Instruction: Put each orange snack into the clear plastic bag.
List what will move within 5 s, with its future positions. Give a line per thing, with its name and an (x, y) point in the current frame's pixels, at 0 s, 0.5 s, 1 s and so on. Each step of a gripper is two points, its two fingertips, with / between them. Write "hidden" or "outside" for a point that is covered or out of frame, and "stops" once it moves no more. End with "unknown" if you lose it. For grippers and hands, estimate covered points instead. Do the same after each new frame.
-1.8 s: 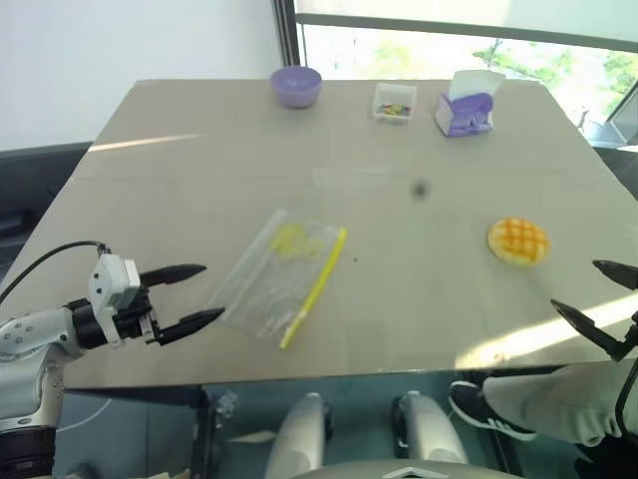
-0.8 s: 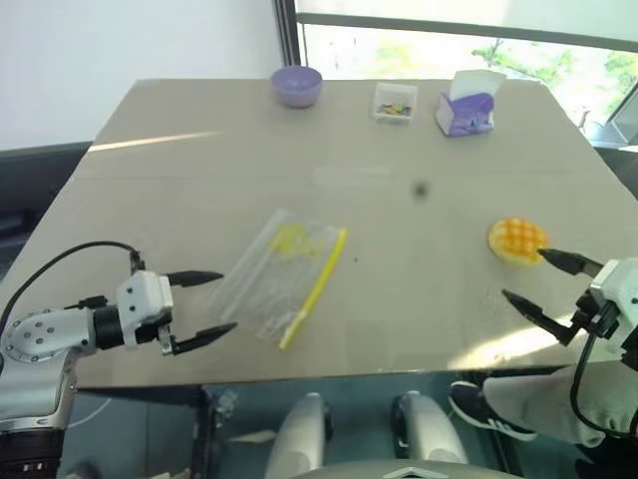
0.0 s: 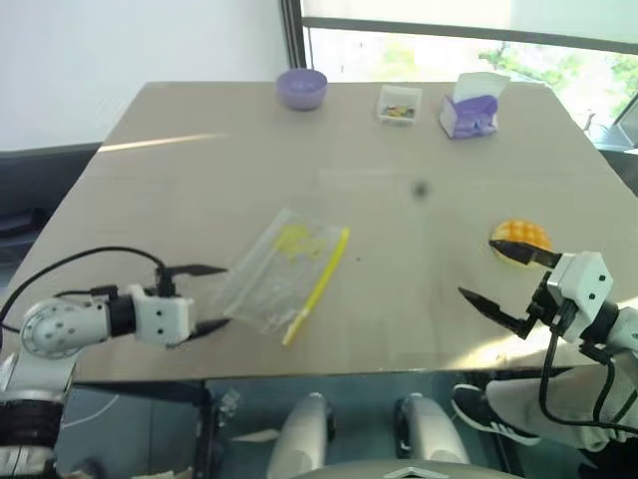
clear plastic bag with yellow zipper: (284, 274) (310, 258) (335, 242) (339, 239) (346, 239) (358, 235) (372, 224) (380, 209) (389, 204) (402, 197) (400, 196)
left gripper: (228, 269)/(231, 319) (229, 254)/(241, 290) (229, 239)/(251, 260) (282, 259)/(295, 264) (289, 262)/(305, 251) (306, 262)/(320, 246) (327, 246)/(334, 238) (339, 217)/(343, 212) (351, 207)/(355, 202) (352, 196)/(356, 192) (341, 211)/(345, 208)
right gripper: (458, 287)/(488, 242) (447, 285)/(478, 240) (437, 282)/(467, 239) (425, 285)/(453, 235) (423, 284)/(452, 233) (423, 283)/(453, 233) (421, 278)/(454, 230) (412, 267)/(442, 225) (402, 249)/(430, 213) (417, 224)/(429, 209) (420, 216)/(424, 210)

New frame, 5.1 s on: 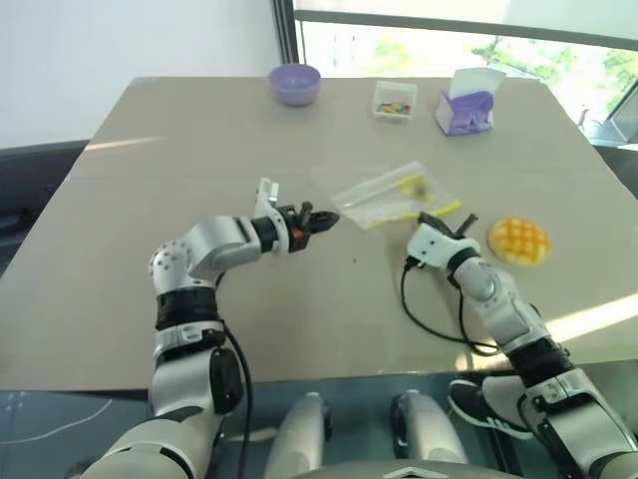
clear plastic bag with yellow zipper: (398, 197) (372, 217) (370, 217) (360, 213) (350, 202) (346, 206) (348, 207) (354, 199) (353, 199) (358, 198) (366, 195)
left gripper: (337, 219)/(340, 216) (337, 251)/(348, 231) (345, 244)/(351, 236) (342, 229)/(346, 226) (333, 209)/(337, 206) (329, 212)/(333, 209) (315, 214)/(323, 207) (318, 204)/(327, 221) (324, 204)/(335, 225) (327, 197)/(331, 204) (331, 193)/(333, 198)
right gripper: (418, 218)/(422, 212) (395, 237)/(398, 231) (392, 238)/(395, 232) (388, 236)/(397, 219) (386, 235)/(397, 212) (391, 223)/(396, 211) (401, 209)/(404, 202) (407, 195)/(411, 189) (403, 196)/(406, 190) (407, 203)/(410, 198) (396, 205)/(400, 200)

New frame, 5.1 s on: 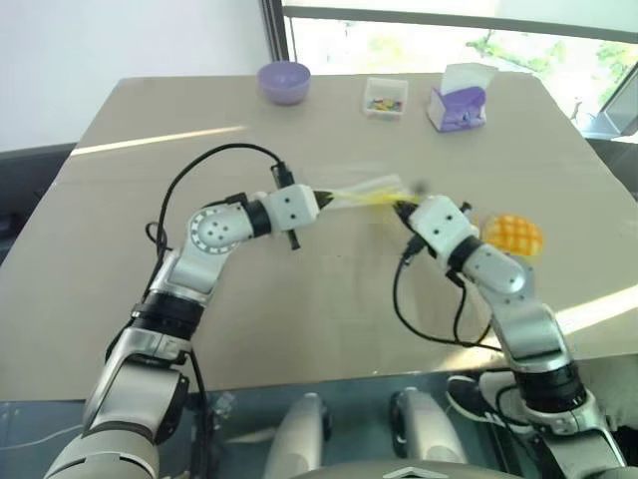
clear plastic bag with yellow zipper: (368, 195) (355, 190) (345, 184) (357, 188) (370, 192) (382, 189) (339, 201) (341, 203) (359, 197) (359, 207) (362, 209)
left gripper: (332, 193)/(334, 198) (335, 193)/(337, 198) (339, 197)/(340, 201) (341, 201)/(342, 206) (343, 206)/(345, 211) (341, 217)/(343, 221) (345, 212)/(346, 217) (350, 217)/(351, 222) (340, 208)/(342, 213) (342, 220)/(343, 225) (339, 222)/(340, 227)
right gripper: (393, 206)/(398, 201) (375, 202)/(379, 198) (366, 204)/(371, 200) (369, 206)/(374, 202) (373, 208)/(377, 204) (374, 197)/(379, 192) (383, 215)/(388, 210) (376, 210)/(379, 203) (376, 212)/(381, 208) (390, 226)/(395, 218) (381, 233)/(402, 201)

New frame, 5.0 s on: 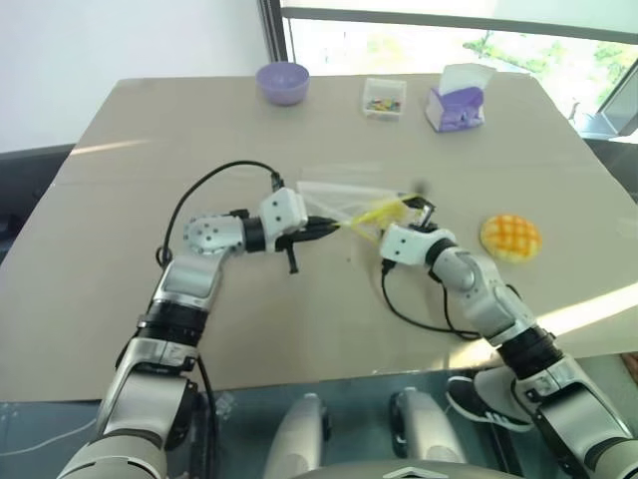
clear plastic bag with yellow zipper: (362, 209) (367, 206) (378, 204) (378, 201) (379, 201) (379, 201) (379, 202) (370, 207) (362, 216) (365, 220) (376, 209)
round orange bun: (518, 242) (518, 242) (518, 242) (518, 242) (518, 242) (471, 229) (419, 228) (407, 233) (397, 233) (400, 230) (409, 212)
left gripper: (339, 222)/(340, 227) (341, 213)/(343, 217) (339, 204)/(342, 209) (340, 203)/(343, 208) (343, 204)/(346, 209) (343, 204)/(346, 208) (348, 203)/(351, 208) (351, 212)/(354, 217) (356, 230)/(358, 235) (357, 234)/(358, 239) (354, 227)/(355, 232)
right gripper: (381, 233)/(402, 201) (383, 238)/(404, 204) (413, 224)/(433, 201) (499, 241)/(549, 223) (496, 241)/(538, 237) (462, 232)/(492, 226) (420, 233)/(443, 225) (408, 238)/(428, 232) (399, 236)/(420, 232) (399, 234)/(420, 229) (407, 219)/(428, 210)

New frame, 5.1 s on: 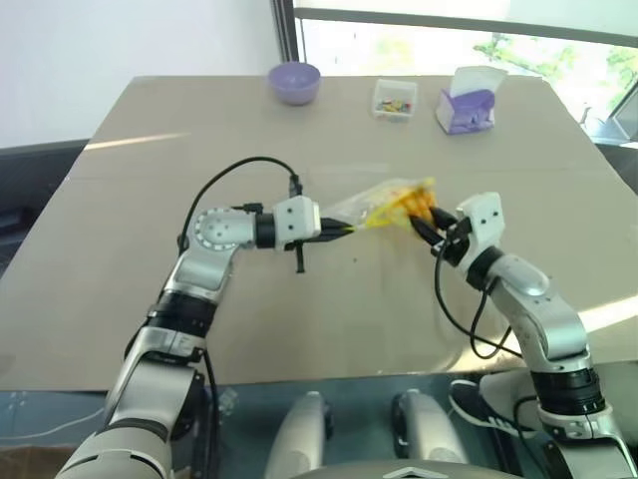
round orange bun: (411, 209) (409, 223) (404, 221) (402, 220) (395, 218) (398, 215) (400, 217) (399, 224) (398, 220) (398, 217) (401, 222)
left gripper: (353, 226)/(354, 231) (362, 226)/(363, 231) (362, 230)/(363, 235) (361, 234)/(362, 238) (360, 234)/(361, 239) (362, 236)/(363, 240) (362, 227)/(363, 232) (359, 212)/(361, 217) (360, 204)/(362, 210) (360, 200)/(363, 205) (361, 192)/(364, 197)
right gripper: (409, 216)/(430, 207) (408, 231)/(429, 222) (400, 225)/(421, 217) (400, 226)/(420, 217) (393, 230)/(412, 220) (398, 232)/(412, 224) (402, 234)/(422, 220) (407, 240)/(435, 215) (414, 245)/(441, 214) (418, 249)/(445, 210) (430, 245)/(447, 219)

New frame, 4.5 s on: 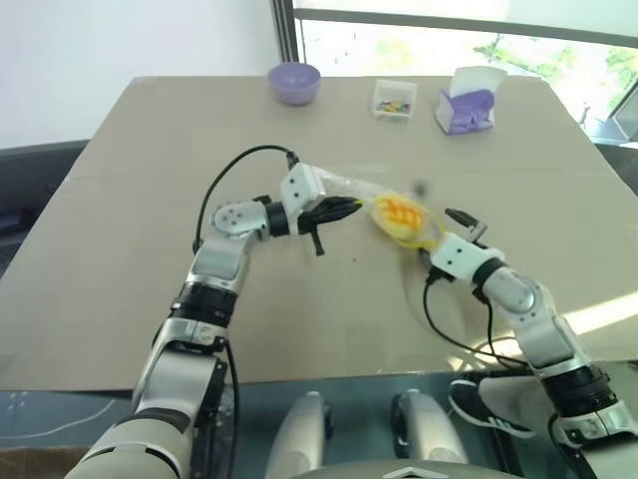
clear plastic bag with yellow zipper: (378, 205) (382, 208) (387, 211) (389, 220) (392, 225) (395, 231) (391, 231) stops
round orange bun: (398, 217) (401, 222) (405, 227) (406, 235) (410, 230) (414, 226) (411, 227) (409, 229) stops
left gripper: (360, 200)/(363, 205) (361, 192)/(364, 197) (363, 184)/(366, 190) (359, 187)/(362, 193) (357, 211)/(360, 216) (356, 233)/(358, 238) (359, 235)/(361, 240) (360, 231)/(363, 236) (361, 228)/(364, 233) stops
right gripper: (418, 249)/(445, 210) (430, 245)/(447, 219) (441, 242)/(450, 229) (451, 244)/(456, 236) (451, 261)/(462, 245) (445, 274)/(461, 250) (376, 245)/(386, 217) (373, 241)/(382, 217) (370, 238)/(378, 217) (366, 236)/(374, 217) (365, 235)/(372, 218)

